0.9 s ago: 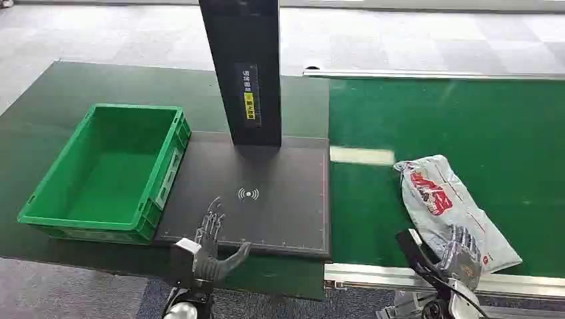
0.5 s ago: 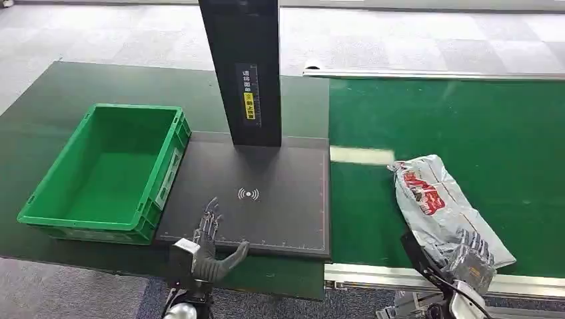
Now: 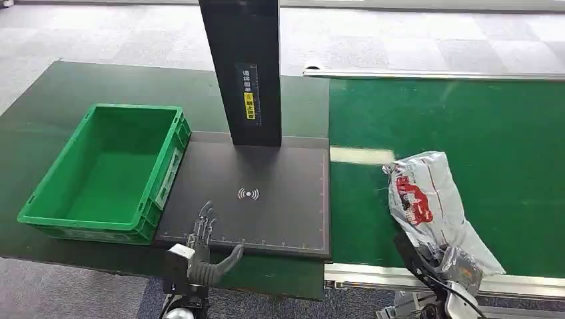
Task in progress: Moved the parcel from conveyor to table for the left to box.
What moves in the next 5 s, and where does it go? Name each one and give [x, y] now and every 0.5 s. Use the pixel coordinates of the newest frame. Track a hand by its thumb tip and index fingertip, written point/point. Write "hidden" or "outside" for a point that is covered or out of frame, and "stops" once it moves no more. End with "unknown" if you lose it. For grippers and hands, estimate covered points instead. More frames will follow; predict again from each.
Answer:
grey plastic parcel with red print: [436, 212] [426, 188] [345, 155] [265, 122] [257, 151] [256, 165] [255, 166] [254, 168] [248, 177] [210, 156] [106, 116]
left robot hand: [242, 246]/[211, 202] [237, 243]/[207, 199] [202, 227]/[161, 185] [167, 211]/[116, 170] [189, 208]/[145, 159] [241, 197]/[217, 142] [291, 199]/[286, 155] [302, 206]/[304, 176] [290, 195]/[289, 180] [238, 145]/[218, 134] [133, 96]/[109, 87]
right robot hand: [423, 247]/[443, 245] [426, 217]/[439, 220] [338, 190]/[349, 188] [250, 163]/[259, 156] [243, 176]/[252, 143] [282, 176]/[286, 130] [307, 188]/[317, 128] [293, 198]/[325, 130] [286, 196]/[329, 130] [298, 191]/[347, 128] [311, 197]/[360, 138]

